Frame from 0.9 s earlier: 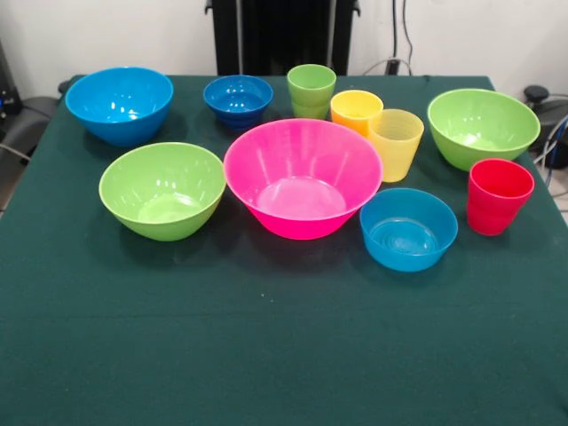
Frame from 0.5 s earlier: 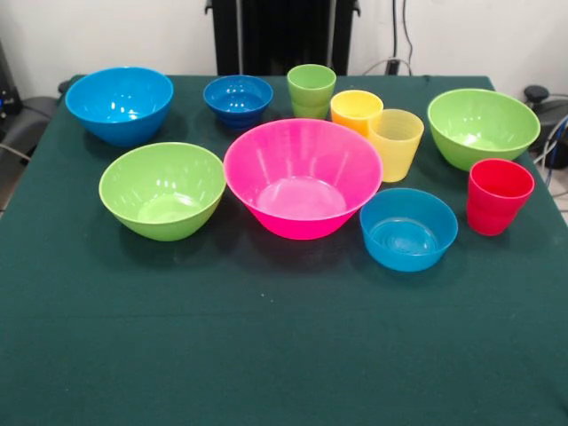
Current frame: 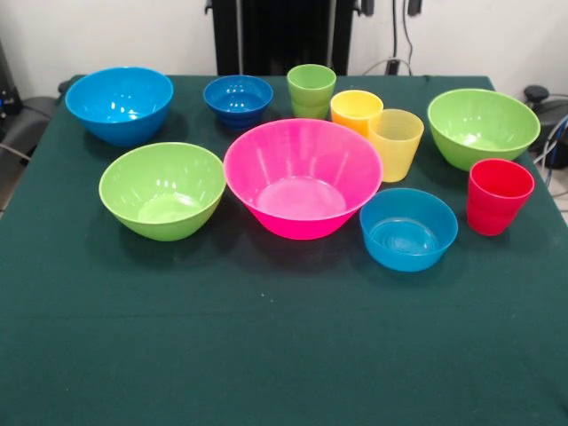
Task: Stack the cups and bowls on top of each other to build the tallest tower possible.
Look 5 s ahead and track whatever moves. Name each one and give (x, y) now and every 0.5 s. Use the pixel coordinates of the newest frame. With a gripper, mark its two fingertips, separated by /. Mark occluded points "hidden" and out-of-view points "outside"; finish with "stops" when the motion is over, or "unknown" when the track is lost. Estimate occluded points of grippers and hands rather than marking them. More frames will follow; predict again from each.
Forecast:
gripper: (413, 13)/(379, 13) (410, 49)/(379, 50) (405, 62)/(376, 64) (398, 71)/(370, 74) (401, 75)/(372, 78) (407, 75)/(378, 79) (410, 72)/(381, 75) (416, 66)/(386, 70) (423, 68)/(392, 72) (428, 70)/(397, 74) (441, 72)/(409, 77)

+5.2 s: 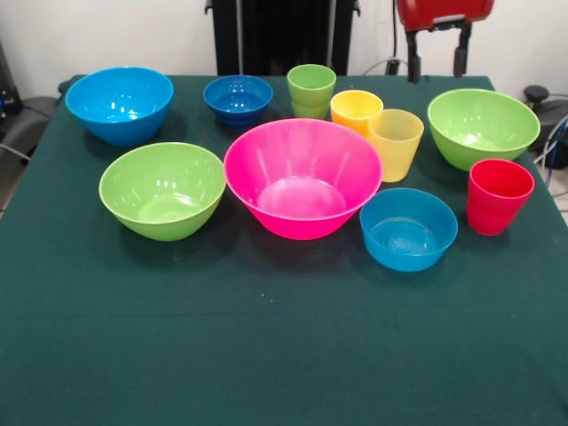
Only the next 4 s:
gripper: (459, 75)/(426, 80) (474, 73)/(439, 78) (468, 71)/(432, 77) (444, 85)/(408, 89) (445, 94)/(409, 99) (457, 95)/(420, 100) outside outside outside

